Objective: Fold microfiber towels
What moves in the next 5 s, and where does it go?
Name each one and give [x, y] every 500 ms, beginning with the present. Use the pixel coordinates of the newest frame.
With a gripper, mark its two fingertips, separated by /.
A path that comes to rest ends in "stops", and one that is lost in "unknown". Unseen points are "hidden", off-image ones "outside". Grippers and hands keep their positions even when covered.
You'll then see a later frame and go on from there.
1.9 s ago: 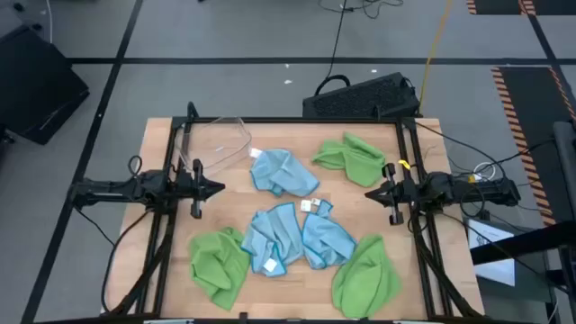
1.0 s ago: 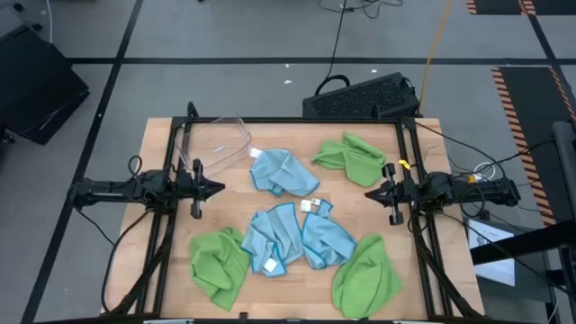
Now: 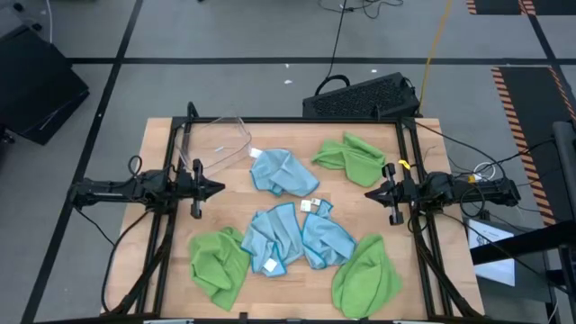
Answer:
robot's right gripper: [363, 196]/[363, 196] [363, 196]/[363, 196] [363, 196]/[363, 196] [363, 196]/[363, 196] [363, 196]/[363, 196] [363, 196]/[363, 196] [361, 175]/[361, 175] [349, 162]/[349, 162] [321, 163]/[324, 159] [313, 169]/[316, 164] [316, 167]/[319, 162]

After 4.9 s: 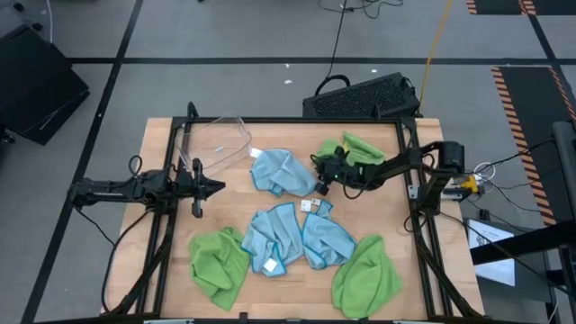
green microfiber towel: [354, 158] [354, 158] [352, 158] [349, 160] [341, 169] [327, 176] [321, 179] [320, 183] [323, 188] [325, 192] [326, 194]
robot's left gripper: [226, 185]/[226, 187] [226, 185]/[226, 187] [226, 185]/[226, 187] [226, 185]/[226, 187] [225, 179]/[225, 181] [235, 177]/[235, 181] [278, 182]/[280, 198] [312, 195]/[313, 211] [312, 203]/[312, 204] [307, 213]/[307, 213] [306, 215]/[306, 216]
robot's right gripper: [315, 167]/[318, 162] [317, 162]/[320, 158] [315, 165]/[318, 161] [316, 165]/[316, 165] [318, 168]/[318, 168] [315, 177]/[315, 177] [315, 194]/[315, 194] [315, 198]/[315, 198] [315, 194]/[315, 193] [303, 184]/[306, 170] [292, 183]/[291, 172]

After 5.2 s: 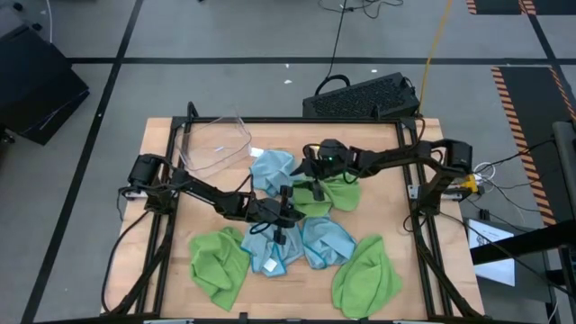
green microfiber towel: [326, 194] [325, 195] [321, 194] [317, 182] [323, 167] [324, 166] [321, 185] [316, 182] [315, 180] [315, 176] [314, 171]
robot's left gripper: [306, 215]/[306, 216] [304, 216]/[304, 216] [291, 208]/[291, 208] [278, 183]/[278, 184] [270, 159]/[270, 160] [282, 178]/[282, 178] [269, 143]/[270, 144] [274, 147]/[274, 148] [280, 165]/[280, 165] [276, 148]/[276, 149] [273, 138]/[273, 139]
robot's right gripper: [292, 185]/[290, 175] [295, 179]/[294, 178] [325, 168]/[325, 167] [345, 162]/[345, 162] [366, 146]/[367, 146] [361, 149]/[361, 149] [376, 143]/[377, 143] [362, 156]/[362, 156] [357, 162]/[357, 162] [361, 139]/[361, 139] [358, 145]/[364, 141]

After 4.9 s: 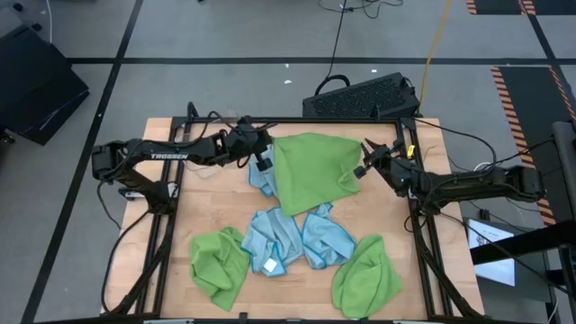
robot's left gripper: [272, 138]/[273, 138] [272, 140]/[273, 142] [277, 149]/[279, 152] [297, 170]/[299, 174] [294, 174]/[295, 178] [288, 178]/[288, 181] [296, 180]/[297, 184] [307, 182]/[308, 186] [306, 190]/[306, 194] [296, 195]/[296, 199] [297, 195]/[297, 199]
robot's right gripper: [360, 142]/[365, 139] [353, 160]/[361, 154] [350, 196]/[354, 186] [353, 194]/[355, 185] [352, 184]/[355, 176] [358, 173]/[362, 168] [343, 187]/[346, 180] [340, 190]/[345, 181] [346, 183]/[348, 181] [358, 174]/[359, 174] [362, 170]/[369, 165]

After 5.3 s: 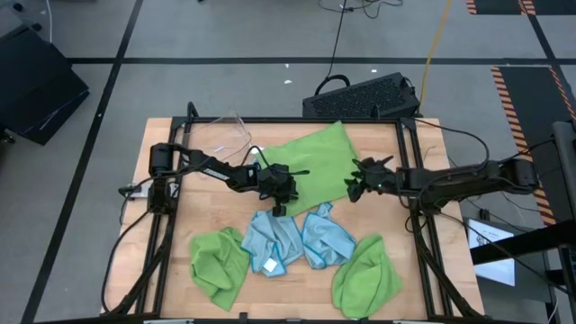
robot's right gripper: [344, 180]/[351, 174] [362, 186]/[366, 183] [371, 179]/[375, 177] [361, 186]/[363, 184] [370, 176]/[370, 176] [367, 178]/[367, 178] [360, 178]/[360, 178] [376, 179]/[376, 179] [373, 179]/[373, 179] [350, 150]/[350, 149] [343, 148]/[347, 144]

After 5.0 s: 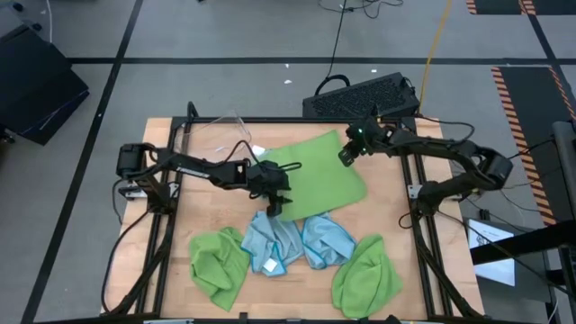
robot's left gripper: [291, 190]/[292, 202] [288, 177]/[292, 195] [273, 167]/[279, 181] [270, 167]/[276, 178] [268, 170]/[273, 181] [262, 171]/[268, 182] [251, 175]/[260, 183] [246, 172]/[257, 177] [249, 171]/[260, 173] [251, 171]/[263, 173] [253, 169]/[264, 170]
robot's right gripper: [343, 148]/[347, 144] [326, 162]/[331, 157] [329, 143]/[335, 138] [326, 135]/[334, 129] [325, 138]/[331, 132] [328, 135]/[328, 134] [330, 134]/[330, 133] [330, 134]/[330, 134] stops

